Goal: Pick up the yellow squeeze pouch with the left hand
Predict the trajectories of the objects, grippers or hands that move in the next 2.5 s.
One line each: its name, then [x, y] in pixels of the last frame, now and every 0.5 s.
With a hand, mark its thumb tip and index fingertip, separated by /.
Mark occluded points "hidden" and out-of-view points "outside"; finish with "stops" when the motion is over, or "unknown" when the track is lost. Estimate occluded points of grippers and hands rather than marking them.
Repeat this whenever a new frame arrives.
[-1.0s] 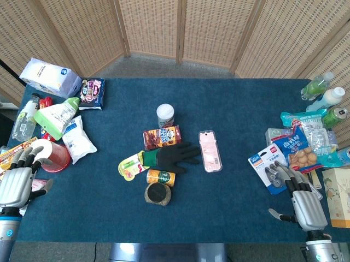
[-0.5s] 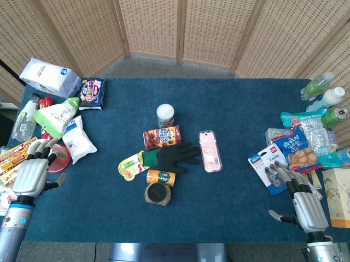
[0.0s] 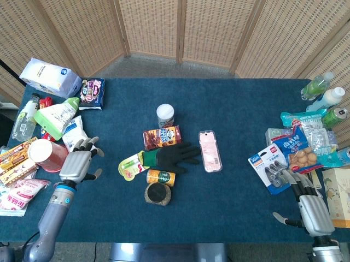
yellow squeeze pouch: [133, 165] [133, 165] [136, 166] [129, 161] [117, 147] [108, 136]
left robot hand: [101, 170]/[103, 156] [122, 171]/[125, 158] [129, 173]/[131, 161] [122, 167]/[124, 154] [110, 153]/[111, 140] [100, 141]/[100, 130]
right robot hand: [273, 213]/[283, 170] [280, 215]/[293, 173] [287, 216]/[301, 175] [287, 216]/[303, 174] [285, 216]/[300, 175] [284, 217]/[299, 175]

